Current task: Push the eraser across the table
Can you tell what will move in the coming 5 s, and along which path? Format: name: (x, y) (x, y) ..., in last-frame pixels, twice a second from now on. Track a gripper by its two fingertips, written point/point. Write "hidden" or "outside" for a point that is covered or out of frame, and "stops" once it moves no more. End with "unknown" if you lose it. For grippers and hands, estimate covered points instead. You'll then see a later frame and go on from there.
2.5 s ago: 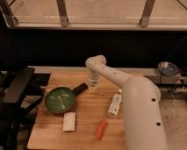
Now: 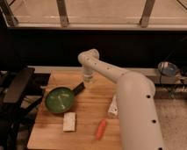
green pan with black folding handle: (63, 99) (62, 99) (62, 99) (62, 99) (62, 99) (62, 99) (62, 99) (62, 99) (61, 99) (60, 99) (58, 102)
robot's right gripper: (86, 88)/(86, 87) (90, 89)/(90, 88) (86, 92)/(86, 91) (85, 92)/(85, 91) (84, 91)/(84, 90) (84, 91)/(83, 90) (84, 88)/(84, 88) (82, 86)/(82, 86) (80, 87)/(79, 86) (73, 88)/(72, 87) (69, 89)/(68, 89)

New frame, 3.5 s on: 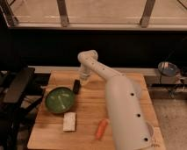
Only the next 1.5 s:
green pan with black folding handle: (62, 99) (61, 99) (60, 99) (58, 102)
robot's right gripper: (82, 86)/(82, 86) (80, 87)/(79, 86) (73, 88)/(72, 87) (69, 89)/(68, 89)

